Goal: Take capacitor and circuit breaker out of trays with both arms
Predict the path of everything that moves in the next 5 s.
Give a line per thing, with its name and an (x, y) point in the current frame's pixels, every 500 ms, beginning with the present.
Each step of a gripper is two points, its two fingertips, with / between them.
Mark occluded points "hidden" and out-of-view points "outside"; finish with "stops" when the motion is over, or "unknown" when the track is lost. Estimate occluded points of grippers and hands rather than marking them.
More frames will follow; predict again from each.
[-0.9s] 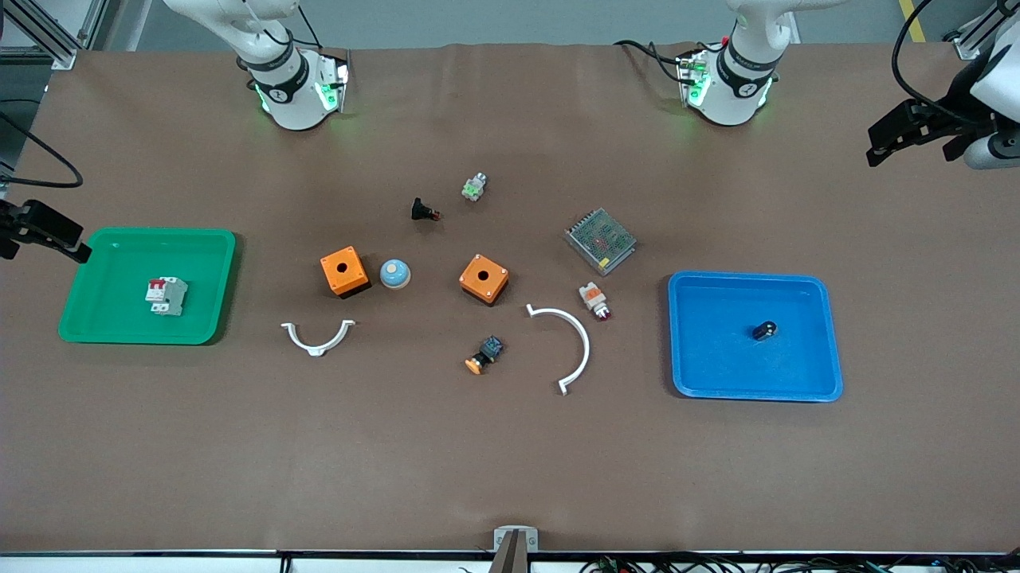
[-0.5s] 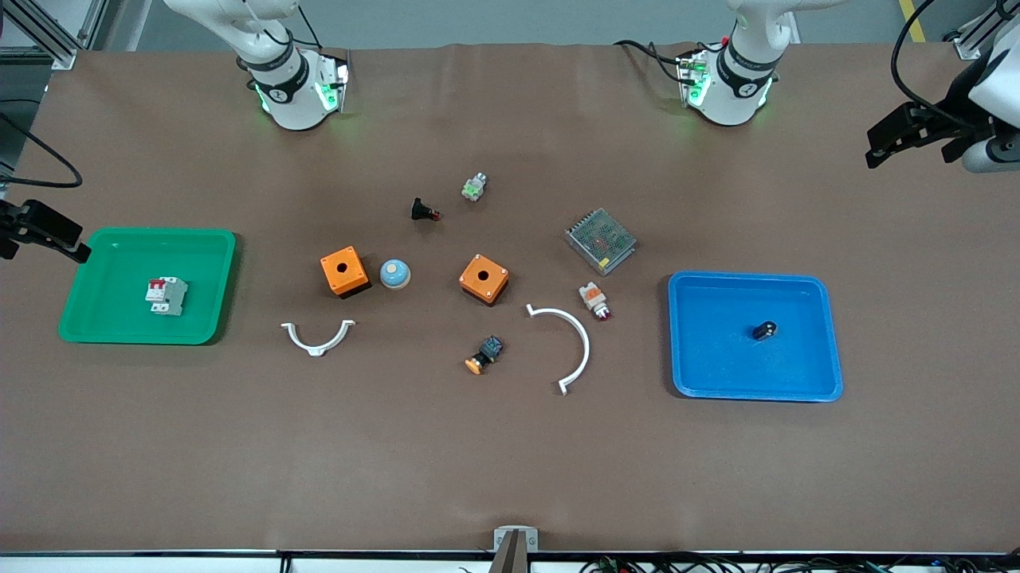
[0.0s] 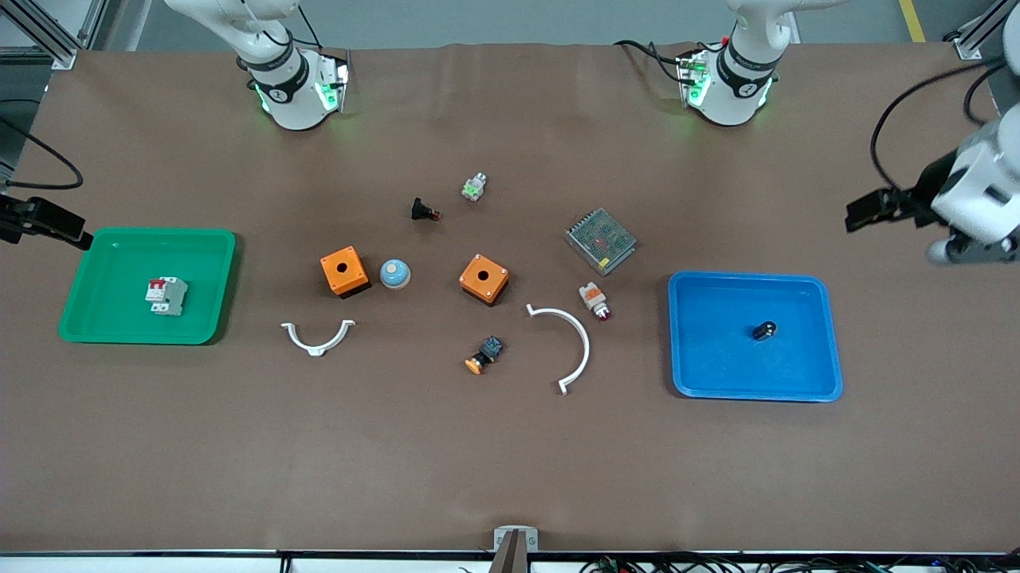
white circuit breaker: (166, 296) (166, 296) (166, 296) (166, 296) (166, 296) (157, 290) (146, 282) (230, 278) (320, 273) (410, 269) (426, 278)
small black capacitor: (765, 331) (765, 331) (765, 331) (765, 331) (765, 331) (751, 329) (734, 326) hidden hidden hidden (545, 250)
robot's left gripper: (849, 229)/(911, 224) (790, 281)/(841, 278) (756, 307)/(793, 304) (745, 322)/(776, 319) (752, 331)/(778, 328) (760, 336)/(774, 335) (728, 329)/(745, 329) (623, 294)/(638, 291) (550, 257)/(565, 252) (534, 254)/(553, 247) (565, 294)/(605, 277)
robot's right gripper: (22, 237)/(87, 244) (23, 271)/(79, 279) (78, 287)/(124, 292) (114, 286)/(157, 288) (137, 292)/(170, 292) (149, 293)/(166, 293) (127, 279)/(146, 278) (180, 244)/(204, 245) (327, 229)/(349, 232) (399, 258)/(418, 261) (414, 274)/(432, 277)

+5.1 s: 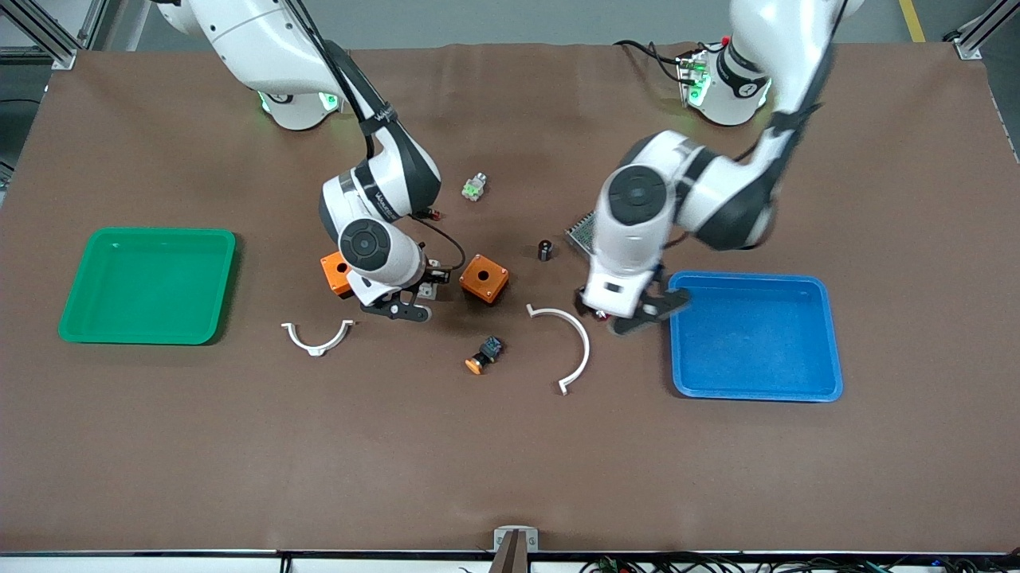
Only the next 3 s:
robot's left gripper: (593, 311)/(636, 291) (728, 349)/(781, 326) (801, 270)/(865, 254) (844, 213)/(908, 201) (816, 197)/(880, 190) (816, 188)/(881, 184) (823, 183)/(889, 179)
robot's right gripper: (416, 275)/(433, 278) (413, 272)/(438, 276) (354, 218)/(402, 226) (223, 190)/(275, 196) (110, 207)/(164, 210) (66, 210)/(128, 212) (45, 221)/(110, 224)

